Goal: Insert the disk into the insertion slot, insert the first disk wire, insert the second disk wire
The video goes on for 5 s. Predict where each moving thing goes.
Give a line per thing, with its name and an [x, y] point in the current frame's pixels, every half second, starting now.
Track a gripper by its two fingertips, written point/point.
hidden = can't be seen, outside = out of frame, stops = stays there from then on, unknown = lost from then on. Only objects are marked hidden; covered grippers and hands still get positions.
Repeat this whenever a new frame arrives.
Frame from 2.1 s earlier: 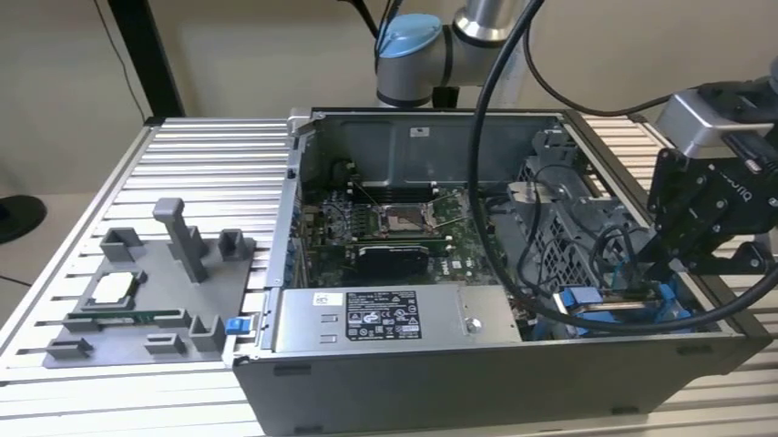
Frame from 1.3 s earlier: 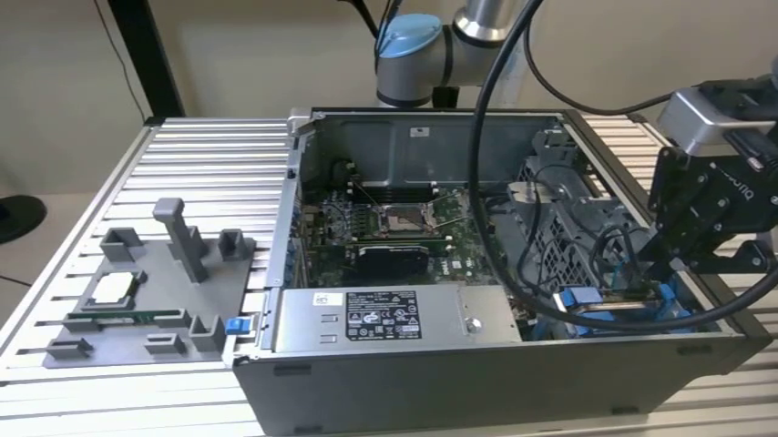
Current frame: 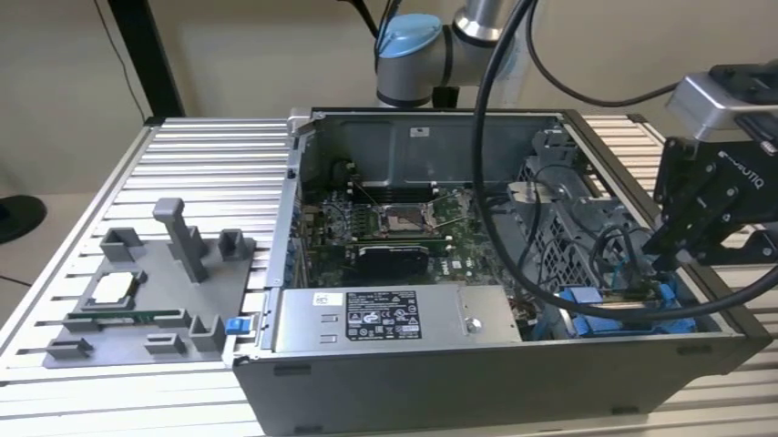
gripper: [644, 214]/[697, 289] [645, 213]/[698, 288] [645, 213]/[698, 288] [651, 212]/[705, 288] [662, 212]/[717, 287] [671, 211]/[728, 286] [674, 211]/[732, 285] [675, 211]/[732, 286] [674, 212]/[731, 287] [673, 214]/[729, 288] [670, 217]/[726, 292]

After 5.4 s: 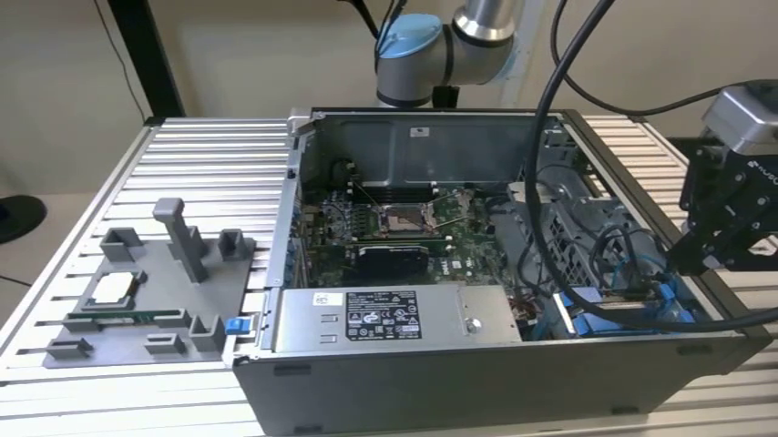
black disk cable: [611, 240] [611, 240] [611, 240] [611, 239] [611, 239] [612, 238] [612, 238] [613, 237] [613, 236] [616, 232] [620, 227]
gripper: [669, 219]/[724, 293] [667, 218]/[721, 292] [665, 215]/[718, 290] [664, 213]/[715, 287] [662, 210]/[711, 284] [674, 251]/[674, 251] [673, 251]/[673, 251] [673, 251]/[673, 251] [674, 250]/[674, 250] [679, 243]/[679, 243] [687, 231]/[687, 231]

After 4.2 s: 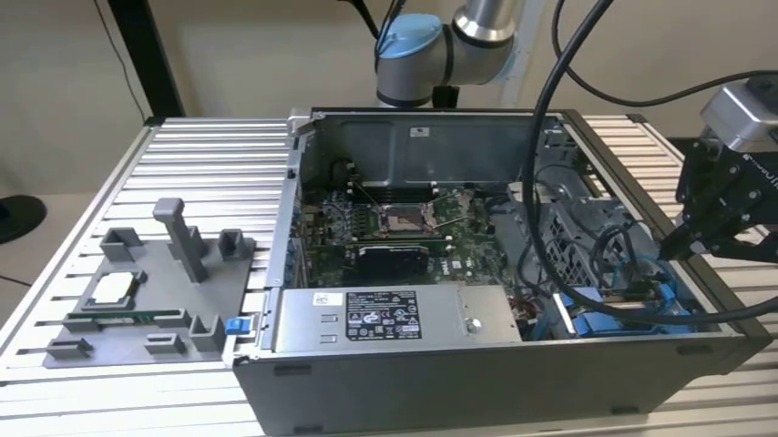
black disk cable: [614, 235] [618, 230] [621, 225] [622, 222] [616, 219] [608, 217] [601, 216] [595, 216] stops
gripper: [675, 248]/[675, 248] [682, 239]/[682, 239] [690, 227]/[690, 227] [688, 223]/[688, 223] [678, 223]/[678, 223] [663, 225]/[663, 225] [649, 226]/[649, 226] [640, 227]/[640, 227] stops

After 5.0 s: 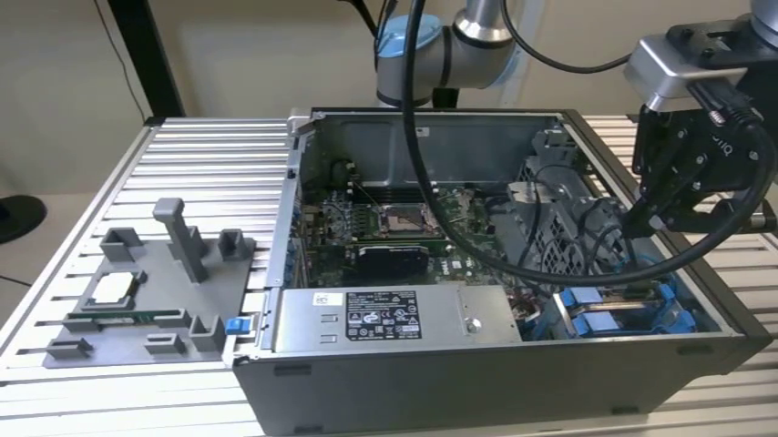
black disk cable: [592, 216] [591, 220] [590, 224] [590, 229] [590, 231] [590, 232] [590, 233] stops
gripper: [637, 227]/[637, 227] [635, 230]/[635, 230] [632, 238]/[632, 238] [630, 245]/[630, 245] [631, 251]/[631, 251] [631, 252]/[631, 252] [630, 253]/[630, 253] stops

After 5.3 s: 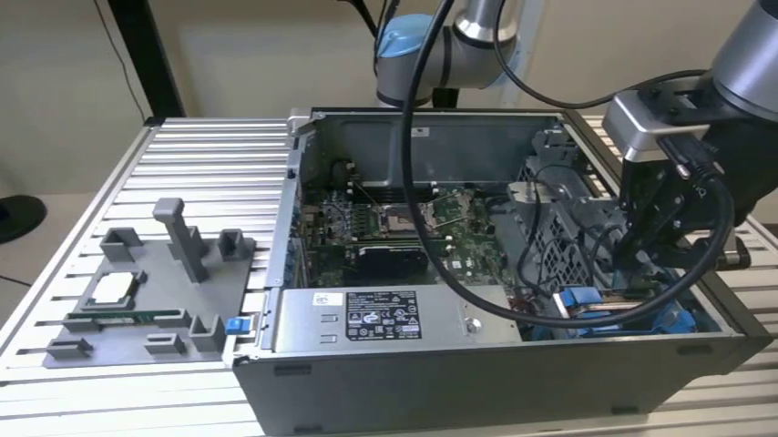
gripper: [627, 259]/[627, 259] [627, 263]/[627, 263] [625, 268]/[625, 268] [625, 269]/[625, 269] [625, 270]/[625, 270] [624, 272]/[624, 272] [624, 275]/[624, 275] [624, 277]/[624, 277] [625, 275]/[625, 275] [629, 274]/[629, 274] [634, 276]/[634, 276]

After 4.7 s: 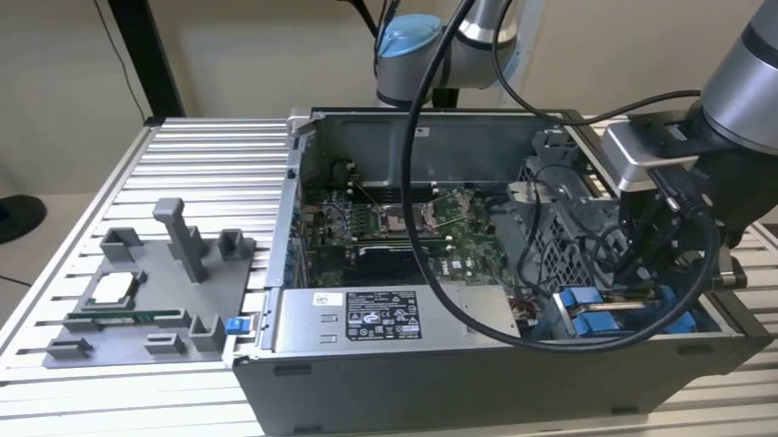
gripper: [630, 275]/[630, 275] [635, 276]/[635, 276] [634, 277]/[634, 277] [634, 278]/[634, 278] [634, 279]/[634, 279] [633, 280]/[633, 280] [631, 280]/[631, 280] [630, 280]/[630, 280] [628, 283]/[628, 283] [626, 286]/[626, 286] [621, 273]/[634, 297]

